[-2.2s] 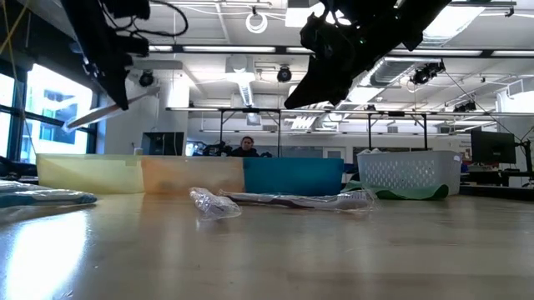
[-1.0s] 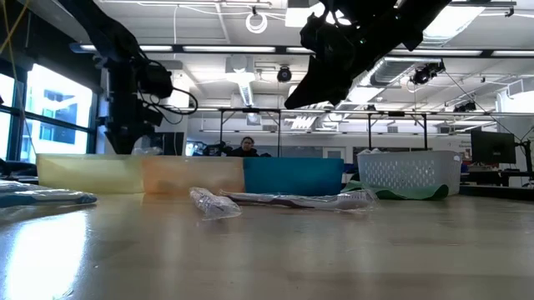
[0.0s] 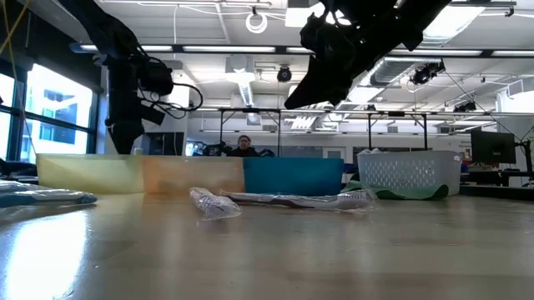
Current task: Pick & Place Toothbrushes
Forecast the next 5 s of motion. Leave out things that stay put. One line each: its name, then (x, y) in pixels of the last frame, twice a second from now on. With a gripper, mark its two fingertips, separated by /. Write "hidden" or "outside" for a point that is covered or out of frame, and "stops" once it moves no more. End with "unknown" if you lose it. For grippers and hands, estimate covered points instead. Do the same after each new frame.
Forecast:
robot's left gripper: (124, 158)/(125, 161) (136, 133)/(131, 136) (153, 98)/(140, 99) (86, 101)/(75, 93) (26, 85)/(16, 69) (26, 109)/(19, 97) outside outside outside outside outside
robot's right gripper: (286, 106)/(286, 106) (285, 106)/(286, 106) (286, 106)/(286, 106) (285, 106)/(286, 106) (285, 106)/(286, 106) (286, 106)/(286, 106) (286, 106)/(286, 106) (288, 115)/(288, 115) (283, 119)/(283, 119) (280, 111)/(280, 111) (280, 111)/(280, 111)

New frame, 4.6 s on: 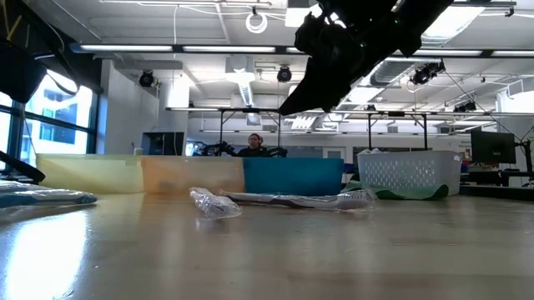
wrapped green toothbrush: (12, 187) (12, 187) (12, 187) (12, 187) (12, 187) (16, 185) (20, 161) (67, 124) (124, 84) (183, 45) (216, 26)
wrapped blue toothbrush: (29, 198) (29, 198) (29, 198) (29, 198) (29, 198) (50, 200) (64, 201) stops
robot's left gripper: outside outside outside outside outside outside outside (31, 117)/(31, 117) (111, 91)/(111, 91) (193, 44)/(193, 44) (201, 37)/(201, 37)
robot's right gripper: (280, 111)/(280, 111) (280, 111)/(280, 111) (282, 114)/(282, 114) (282, 114)/(282, 114) (282, 114)/(282, 114) (282, 114)/(282, 114) (282, 116)/(282, 116) (282, 115)/(282, 115) (258, 72)/(258, 72) (246, 4)/(246, 4) outside

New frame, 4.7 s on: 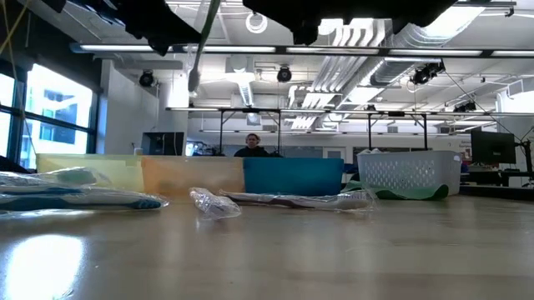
wrapped green toothbrush: (206, 30) (223, 24) (239, 18) (253, 16) (253, 16) (253, 17) (254, 21) (296, 35) (343, 68) (384, 113) (399, 138)
robot's left gripper: (200, 40)/(200, 40) (207, 22)/(207, 22) (234, 24)/(234, 24) (248, 19)/(248, 19) (247, 22)/(247, 22) (248, 27)/(245, 23) (247, 30)/(244, 26) (216, 36)/(212, 36) (174, 30)/(167, 29) (164, 35)/(155, 35) (164, 36)/(155, 36)
robot's right gripper: outside outside outside outside outside outside outside (268, 25)/(269, 26) (331, 63)/(332, 63) (370, 104)/(371, 104) (387, 131)/(389, 131)

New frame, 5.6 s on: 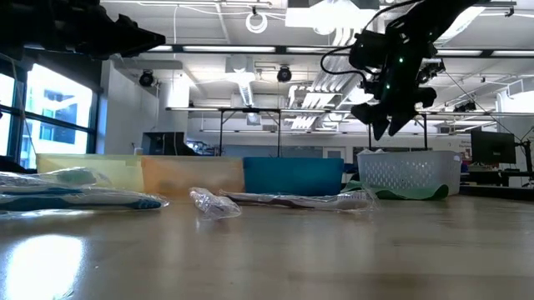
robot's left gripper: (163, 39)/(154, 37) (161, 52)/(151, 50) (159, 62)/(148, 62) (158, 64)/(147, 65) stops
robot's right gripper: (380, 140)/(393, 136) (334, 87)/(339, 93) (304, 18)/(305, 24) (288, 17)/(288, 20) (276, 75)/(277, 77) (281, 110)/(282, 112) (286, 163)/(288, 166) (281, 191)/(286, 190) (293, 210)/(298, 207) stops

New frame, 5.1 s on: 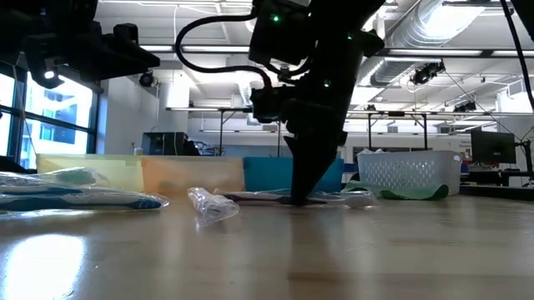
wrapped dark purple toothbrush: (295, 199) (289, 133) (280, 72) (275, 98) (270, 124) (277, 150) (285, 159) hidden hidden hidden hidden
robot's right gripper: (296, 207)/(296, 207) (284, 137)/(285, 138) (279, 72)/(279, 73) (265, 73)/(265, 73) (265, 119)/(265, 120) (275, 150)/(275, 151) (283, 158)/(287, 159) (275, 146)/(284, 149) (243, 86)/(246, 88) (225, 57)/(225, 58) (245, 65)/(246, 65)

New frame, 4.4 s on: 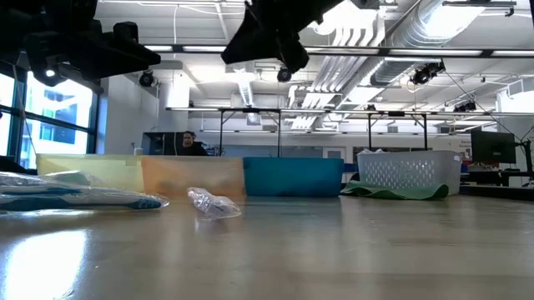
robot's left gripper: (158, 59)/(148, 64) (158, 61)/(147, 64) (157, 63)/(146, 65) (161, 53)/(150, 52) (179, 85)/(169, 85) (210, 84)/(192, 90) (216, 113)/(194, 120) (232, 117)/(214, 126) (228, 136)/(207, 142) (227, 158)/(206, 163) (214, 167)/(193, 170)
robot's right gripper: (224, 59)/(225, 61) (242, 61)/(243, 61) (248, 66)/(248, 66) (296, 64)/(296, 64) (343, 65)/(343, 65) (369, 45)/(369, 46) (390, 42)/(390, 42) (393, 32)/(393, 32) (394, 32)/(394, 32) (394, 38)/(394, 38) (394, 38)/(393, 39)

